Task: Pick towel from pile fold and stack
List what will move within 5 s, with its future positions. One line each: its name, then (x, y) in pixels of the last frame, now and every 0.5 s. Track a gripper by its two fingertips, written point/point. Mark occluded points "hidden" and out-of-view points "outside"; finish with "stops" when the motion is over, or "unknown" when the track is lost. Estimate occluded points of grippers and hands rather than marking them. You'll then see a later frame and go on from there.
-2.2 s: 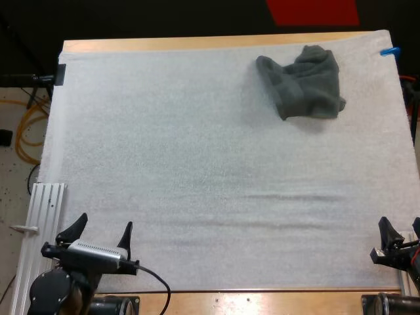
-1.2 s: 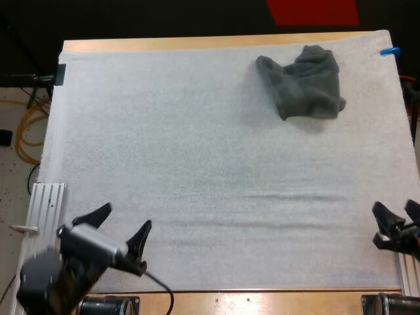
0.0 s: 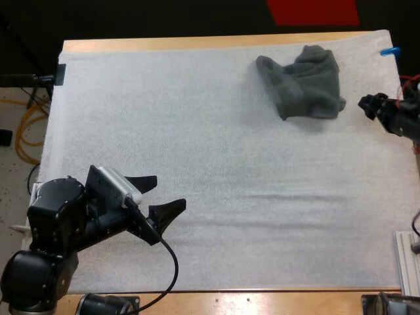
dark grey towel: (304, 86) (304, 86) (307, 81) (310, 75) (305, 112) (300, 149) (285, 177) (258, 194) (241, 203) stops
robot's left gripper: (159, 184)/(183, 201) (159, 172)/(183, 192) (163, 167)/(187, 184) (164, 154)/(188, 172) (165, 163)/(186, 188) (145, 196)/(173, 216) (135, 196)/(166, 215) (135, 196)/(166, 215) (135, 197)/(166, 215) (137, 200)/(167, 218) (140, 205)/(170, 222)
robot's right gripper: (366, 104)/(391, 108) (324, 107)/(344, 112) (329, 105)/(330, 105) (341, 61)/(342, 61) (361, 64)/(362, 64) (341, 146)/(341, 146) (252, 177)/(253, 176) (220, 204)/(241, 189) (281, 163)/(307, 156) (309, 159)/(334, 157) (294, 173)/(308, 172)

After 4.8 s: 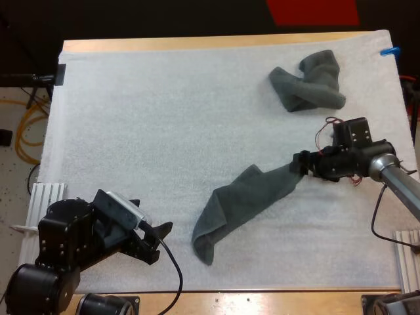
dark grey towel: (241, 203) (249, 196) (268, 183) (284, 176) (270, 181) (255, 184) (253, 184) (253, 184) (253, 184) (254, 187) (261, 196)
robot's right gripper: (296, 169)/(318, 167) (300, 167)/(300, 167) (358, 82)/(358, 82) (304, 119)/(304, 119) (204, 177)/(204, 177) (186, 194)/(205, 176) (236, 204)/(256, 187) (266, 231)/(288, 222) (258, 224)/(278, 226) (256, 221)/(264, 222) (278, 237)/(279, 237)

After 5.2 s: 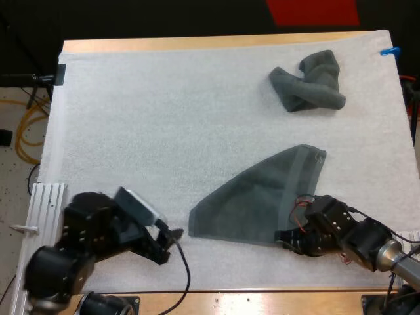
dark grey towel: (265, 201) (265, 201) (265, 201) (265, 201) (254, 195) (244, 188) (241, 204) (243, 213) (242, 198) (241, 192) (240, 188)
robot's left gripper: (154, 211)/(182, 228) (179, 216)/(204, 218) (195, 222)/(218, 220) (204, 226)/(216, 224) (214, 200)/(214, 200) (209, 172)/(209, 172) (188, 212)/(188, 212) (191, 180)/(191, 180) (196, 151)/(196, 151) (186, 134)/(196, 134) (181, 114)/(196, 116)
robot's right gripper: (289, 240)/(290, 240) (290, 240)/(291, 240) (290, 240)/(291, 240) (290, 240)/(291, 240) (289, 194)/(290, 194) (303, 155)/(304, 154) (287, 209)/(289, 208) (286, 185)/(287, 185) (282, 151)/(283, 151) (267, 131)/(282, 130) (269, 112)/(289, 104)

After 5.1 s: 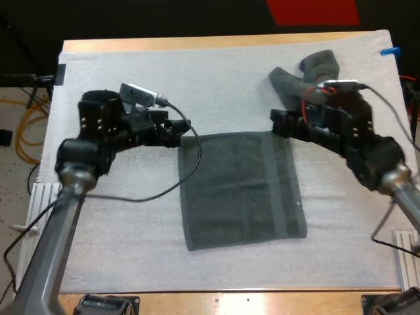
robot's left gripper: (175, 113)/(195, 118) (149, 153)/(175, 164) (135, 206)/(163, 214) (143, 234)/(170, 238) (145, 233)/(171, 237) (148, 234)/(173, 238) (169, 230)/(193, 232) (184, 229)/(207, 226) (193, 234)/(214, 229) (201, 239)/(208, 238) (198, 246)/(199, 246)
robot's right gripper: (277, 114)/(299, 104) (319, 152)/(345, 140) (339, 204)/(365, 194) (322, 233)/(344, 227) (295, 230)/(314, 226) (300, 231)/(304, 231) (302, 231)/(303, 231) (302, 231)/(303, 231) (302, 232)/(303, 231) (302, 232)/(303, 231) (303, 227)/(304, 227)

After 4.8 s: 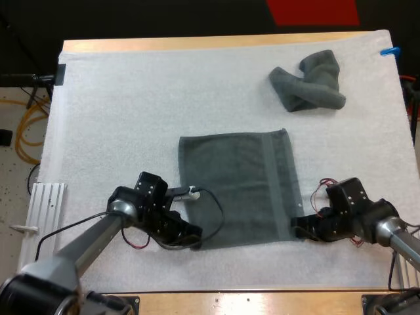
dark grey towel: (241, 190) (240, 191) (238, 182) (236, 176) stops
robot's left gripper: (204, 239)/(204, 239) (195, 249)/(195, 249) (191, 198)/(191, 198) (190, 180)/(190, 180) (182, 176)/(189, 174) (180, 140)/(191, 139) (152, 130)/(179, 139) (143, 183)/(171, 190) (144, 185)/(171, 190) stops
robot's right gripper: (302, 231)/(303, 231) (305, 224)/(306, 225) (293, 184)/(294, 184) (294, 176)/(295, 176) (286, 162)/(291, 164) (270, 136)/(292, 134) (280, 114)/(313, 102) (316, 165)/(354, 155) (309, 156)/(342, 150) (297, 152)/(320, 151) (280, 157)/(301, 156)

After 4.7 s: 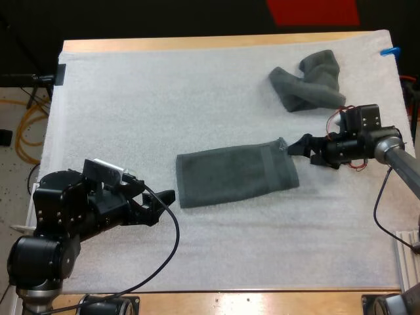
dark grey towel: (236, 175) (236, 175) (255, 168) (283, 161) (278, 163) (268, 165) (262, 163) stops
robot's left gripper: (147, 186)/(173, 191) (147, 186)/(173, 191) (148, 187)/(174, 192) (148, 187)/(174, 192) (148, 187)/(174, 192) (150, 188)/(175, 193) (150, 188)/(175, 193) (150, 188)/(175, 193) (150, 188)/(175, 193) (163, 178)/(187, 184) (198, 156)/(222, 158)
robot's right gripper: (294, 153)/(316, 154) (269, 162)/(289, 160) (274, 172)/(277, 172) (324, 155)/(325, 155) (311, 153)/(312, 153) (279, 163)/(280, 163) (251, 146)/(276, 143) (231, 163)/(254, 156) (224, 175)/(246, 171) (247, 169)/(273, 156) (292, 178)/(328, 159)

